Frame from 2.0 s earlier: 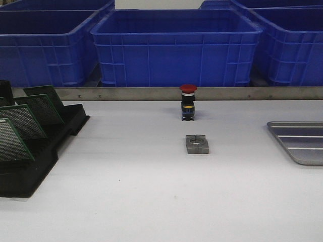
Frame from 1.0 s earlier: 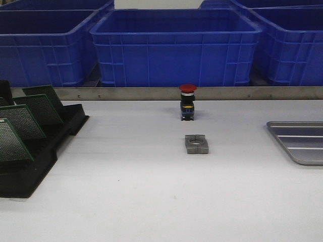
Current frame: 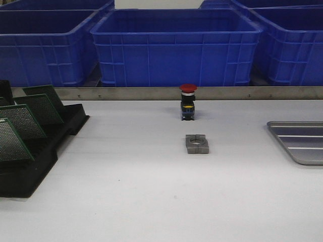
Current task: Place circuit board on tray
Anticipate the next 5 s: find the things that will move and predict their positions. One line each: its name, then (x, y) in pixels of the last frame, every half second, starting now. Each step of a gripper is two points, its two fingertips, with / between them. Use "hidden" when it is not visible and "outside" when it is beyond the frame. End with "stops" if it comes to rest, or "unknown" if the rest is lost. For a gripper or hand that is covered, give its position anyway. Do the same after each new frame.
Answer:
green circuit board: hidden hidden hidden hidden hidden hidden (55, 93) (94, 135) (114, 152) stops
robot's left gripper: outside outside outside outside outside outside (18, 51)/(18, 51) (121, 119)/(120, 120) (132, 136)/(132, 137) stops
robot's right gripper: outside outside outside outside outside outside outside outside outside outside (246, 117)/(276, 102)

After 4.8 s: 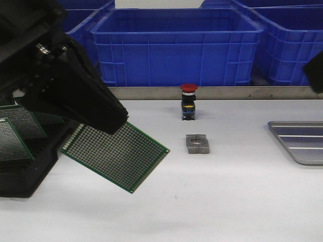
green circuit board: (116, 151) (116, 151) (116, 151) (118, 146) (169, 133) (251, 116) (313, 105) (296, 118) (294, 130) (295, 137) (295, 137)
robot's left gripper: (133, 135)/(133, 136) (133, 135)/(133, 136) (133, 135)/(133, 136) (132, 136)/(131, 140) (134, 115)/(130, 147) (133, 112)/(131, 144) (134, 111)/(132, 143) (136, 109)/(136, 139) (136, 109)/(136, 139) (110, 93)/(115, 116) (42, 87)/(27, 121)
robot's right gripper: (313, 91)/outside (165, 157)/(197, 131) (107, 180)/(144, 152) (124, 176)/(128, 172) (154, 169)/(155, 169) (289, 119)/(290, 119) outside (304, 140)/(305, 140) (299, 132)/outside (314, 75)/outside outside

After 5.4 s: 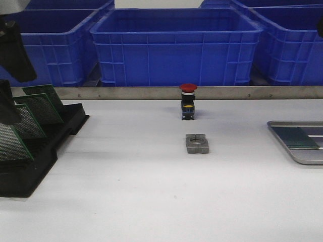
green circuit board: (21, 123) (21, 123) (21, 123) (21, 123) (21, 123) (17, 115) (28, 103) (75, 90) (123, 87) (147, 90) (148, 87)
robot's left gripper: (45, 88)/(35, 119) (41, 90)/(40, 116) (42, 106)/(41, 120) (45, 115)/(44, 129) (52, 112)/(51, 119) (48, 120)/(48, 121) (45, 90)/(45, 90) (109, 82)/(109, 83) (158, 64)/(158, 64) (168, 65)/(168, 66) (173, 61)/(173, 62)
robot's right gripper: outside outside outside outside outside outside outside (293, 13)/outside (212, 70)/(236, 56) (162, 97)/(186, 81) (169, 108)/(175, 104)

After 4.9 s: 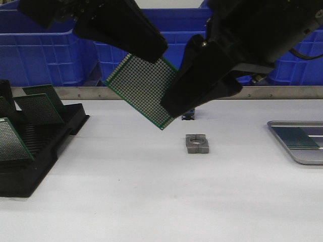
green circuit board: (148, 87) (159, 86) (220, 82) (309, 95) (316, 125) (314, 134) (313, 139) stops
robot's left gripper: (173, 61)/(173, 62) (174, 55)/(173, 64) (159, 42)/(163, 62) (159, 42)/(163, 62) (159, 42)/(163, 61) (149, 43)/(160, 54) (65, 22)/(65, 22) outside outside outside outside
robot's right gripper: (163, 112)/(179, 101) (170, 112)/(170, 112) (239, 100)/(239, 100) outside outside outside outside outside outside stops

